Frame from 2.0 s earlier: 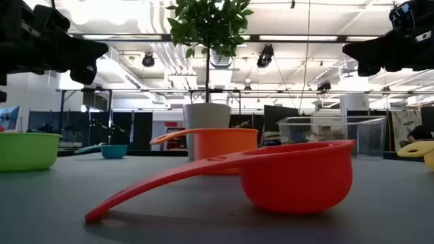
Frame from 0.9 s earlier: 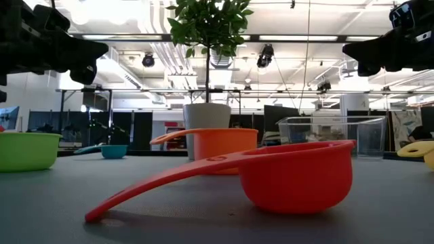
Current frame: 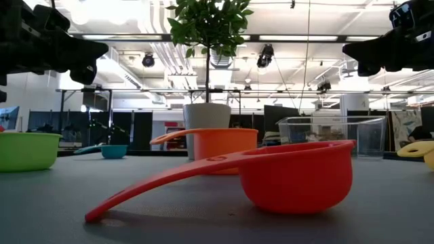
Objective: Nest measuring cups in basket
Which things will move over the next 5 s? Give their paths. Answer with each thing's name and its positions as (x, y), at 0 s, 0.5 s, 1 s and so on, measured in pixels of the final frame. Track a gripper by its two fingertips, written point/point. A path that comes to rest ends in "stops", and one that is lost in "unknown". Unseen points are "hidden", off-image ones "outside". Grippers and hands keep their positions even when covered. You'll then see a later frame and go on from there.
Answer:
robot's left gripper: (106, 49)/(106, 49) (107, 49)/(107, 49) (107, 49)/(107, 49) (107, 49)/(107, 49) (107, 49)/(107, 49) (107, 49)/(107, 49) (107, 49)/(107, 49) (107, 49)/(107, 49) (106, 37)/(106, 37) (113, 49)/(113, 49) (106, 77)/(106, 77)

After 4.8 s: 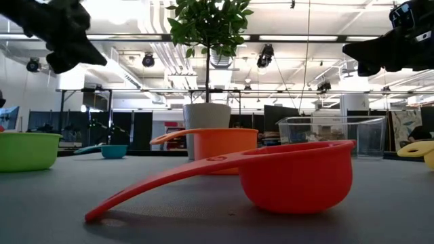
green measuring cup: (22, 150) (22, 150) (22, 150) (22, 150) (27, 147) (73, 112) (179, 40) (222, 81) (222, 122) (222, 134) (222, 145)
robot's left gripper: (105, 67)/(105, 67) (83, 88)/(83, 88) (39, 94)/(45, 90) (3, 131)/(15, 133) (6, 151)/(16, 151) (74, 104)/(74, 104) (177, 46)/(177, 46) (215, 87)/(215, 87) (213, 122)/(213, 122) (213, 131)/(216, 128) (202, 95)/(208, 88)

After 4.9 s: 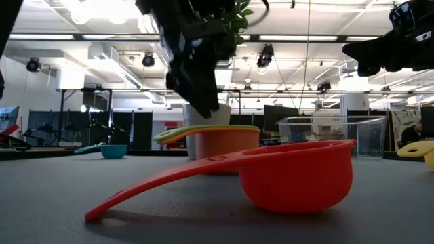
robot's left gripper: (206, 113)/(212, 106) (190, 37)/(192, 22) (169, 16)/(166, 4) (172, 18)/(169, 4) (169, 12)/outside (164, 13)/outside stops
robot's right gripper: (345, 59)/(345, 59) (345, 59)/(345, 59) (345, 59)/(345, 59) (344, 44)/(344, 44) (348, 4)/(348, 4) (343, 30)/(343, 30) outside outside outside outside outside

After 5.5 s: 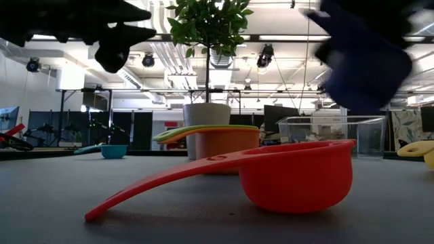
purple measuring cup: (363, 64) (245, 71) (231, 118) (229, 129) (227, 141) stops
yellow measuring cup: (426, 153) (426, 153) (426, 153) (426, 153) (426, 153) (426, 153) (426, 153) (404, 137) (311, 91) (242, 106) (227, 121)
robot's left gripper: (154, 32)/(150, 18) (140, 35)/(135, 23) (127, 36)/(122, 25) (129, 41)/(125, 31) (131, 38)/(128, 28) (135, 25)/(132, 14) (138, 23)/(134, 13) (140, 23)/(136, 13) (140, 23)/(137, 13) (140, 25)/(136, 16) (139, 29)/(135, 20)
robot's right gripper: (336, 82)/(336, 82) (240, 84)/(240, 84) (225, 123)/(225, 123) (233, 120)/(229, 122) (294, 95)/(285, 101) (386, 104)/(377, 110) (433, 126)/(422, 130) outside (299, 78)/(299, 78) (239, 111)/(239, 111) (238, 111)/(237, 111)

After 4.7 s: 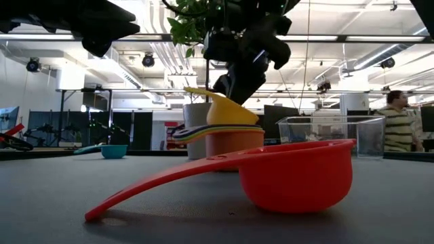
yellow measuring cup: (228, 115) (227, 125) (225, 135) stops
teal measuring cup: (110, 151) (110, 151) (110, 151) (110, 151) (110, 151) (110, 151) (107, 151) (104, 146) (145, 85) (212, 77) (219, 108)
robot's left gripper: (139, 28)/(135, 19) (139, 29)/(135, 19) (136, 54)/(137, 47) (119, 87)/(124, 81) (116, 106)/(123, 106) (111, 134)/(117, 136) (110, 150)/(118, 154) (114, 150)/(114, 150) (160, 83)/(160, 83) (225, 74)/(225, 74) (230, 101)/(233, 99)
robot's right gripper: (234, 113)/(234, 113) (242, 110)/(240, 112) (249, 100)/(246, 103) (259, 54)/(256, 58) (268, 56)/(264, 59) (269, 57)/(265, 61) (270, 60)/(266, 63) (271, 64)/(268, 67) (275, 59)/(273, 62) (294, 40)/(292, 45) (295, 41)/(292, 46)

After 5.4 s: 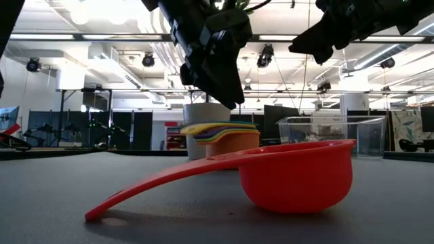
red measuring cup: (268, 176) (268, 176) (268, 176) (268, 176) (268, 176) (268, 176) (268, 176) (268, 176) (269, 172) (276, 154) (283, 136)
robot's left gripper: (232, 107)/(238, 102) (207, 96)/(212, 93) (180, 128)/(187, 126) (185, 124)/(192, 117) (168, 121)/(175, 118) (183, 129)/(190, 124) (196, 79)/(202, 71) (182, 43)/(185, 31) (170, 49)/(170, 34) (168, 47)/(168, 32) (172, 38)/(171, 21)
robot's right gripper: (295, 41)/(292, 46) (295, 41)/(293, 46) (297, 45)/(293, 49) (294, 47)/(290, 51) (294, 47)/(290, 51) (293, 46)/(290, 50) (293, 31)/(288, 37) (286, 41)/(278, 48) (282, 86)/(268, 95) (299, 134)/(281, 144) (300, 160)/(283, 166)

